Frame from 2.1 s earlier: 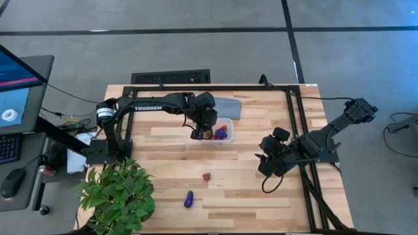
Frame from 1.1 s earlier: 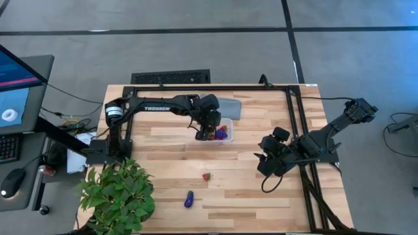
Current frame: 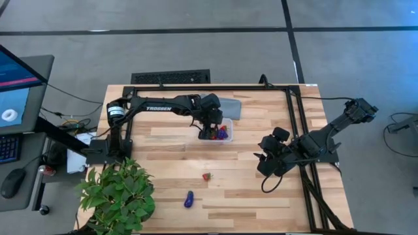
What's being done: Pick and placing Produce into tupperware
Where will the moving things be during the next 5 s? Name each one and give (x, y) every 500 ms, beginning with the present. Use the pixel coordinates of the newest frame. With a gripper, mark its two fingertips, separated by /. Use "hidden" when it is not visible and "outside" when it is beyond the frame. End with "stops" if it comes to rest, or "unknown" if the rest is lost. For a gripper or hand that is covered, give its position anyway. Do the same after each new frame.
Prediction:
robot's left gripper: (218, 123)/(216, 131) (215, 124)/(213, 133) (207, 144)/(203, 152) (208, 155)/(203, 164) (208, 165)/(204, 173) (211, 169)/(208, 177) (214, 166)/(213, 175) (210, 171)/(209, 180) stops
robot's right gripper: (254, 153)/(259, 144) (255, 153)/(260, 143) (255, 153)/(260, 143) (255, 152)/(259, 142) (253, 159)/(257, 149) (253, 161)/(256, 151) (257, 167)/(259, 157) (252, 167)/(251, 158) (250, 161)/(249, 153) stops

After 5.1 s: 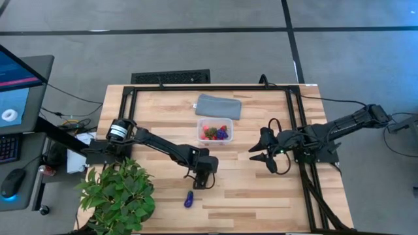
robot's left gripper: (209, 169)/(208, 176) (211, 167)/(211, 173) (214, 148)/(214, 154) (214, 130)/(215, 136) (211, 123)/(212, 129) (210, 120)/(212, 129) (202, 129)/(203, 138) (190, 136)/(191, 145) (185, 151)/(189, 157) (177, 166)/(184, 171) (178, 182)/(186, 187)

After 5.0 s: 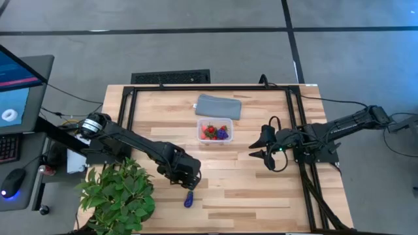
robot's left gripper: (178, 182)/(186, 187) (184, 187)/(194, 188) (183, 189)/(193, 191) (186, 197)/(195, 201) (187, 199)/(197, 202) (186, 198)/(195, 202) (187, 203)/(196, 208) (186, 203)/(193, 206) (187, 203)/(193, 206) (192, 194)/(198, 197) (204, 172)/(209, 177)

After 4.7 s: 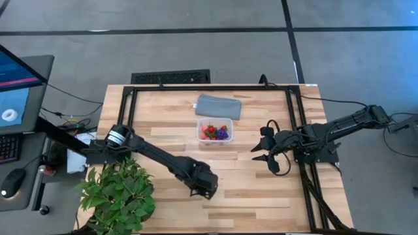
robot's left gripper: (198, 188)/(203, 191) (206, 160)/(211, 165) (206, 137)/(209, 142) (206, 126)/(206, 132) (205, 121)/(205, 127) (206, 121)/(205, 127) (207, 122)/(207, 129) (209, 122)/(208, 130) (212, 111)/(212, 119) (201, 98)/(203, 108) (177, 99)/(181, 108)
robot's right gripper: (253, 159)/(251, 151) (252, 159)/(251, 150) (251, 156)/(251, 149) (249, 149)/(251, 142) (249, 144)/(252, 138) (249, 142)/(252, 136) (249, 142)/(252, 136) (249, 142)/(252, 136) (250, 140)/(254, 134) (247, 136)/(250, 129) (256, 129)/(257, 121)

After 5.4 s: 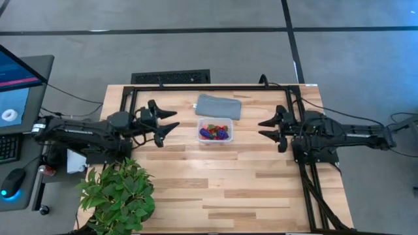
robot's left gripper: (176, 111)/(179, 120) (168, 118)/(170, 128) (150, 116)/(151, 126) (151, 121)/(152, 131) (156, 123)/(157, 131) (155, 125)/(157, 135) (153, 121)/(155, 131) (160, 131)/(161, 141) (160, 132)/(161, 142) (160, 139)/(160, 150) (161, 144)/(160, 154)
robot's right gripper: (259, 131)/(259, 123) (265, 130)/(265, 122) (275, 129)/(274, 121) (276, 128)/(275, 119) (275, 129)/(274, 121) (273, 131)/(272, 122) (269, 137)/(267, 128) (264, 141)/(263, 133) (264, 136)/(263, 128) (263, 136)/(263, 128) (262, 139)/(262, 131)

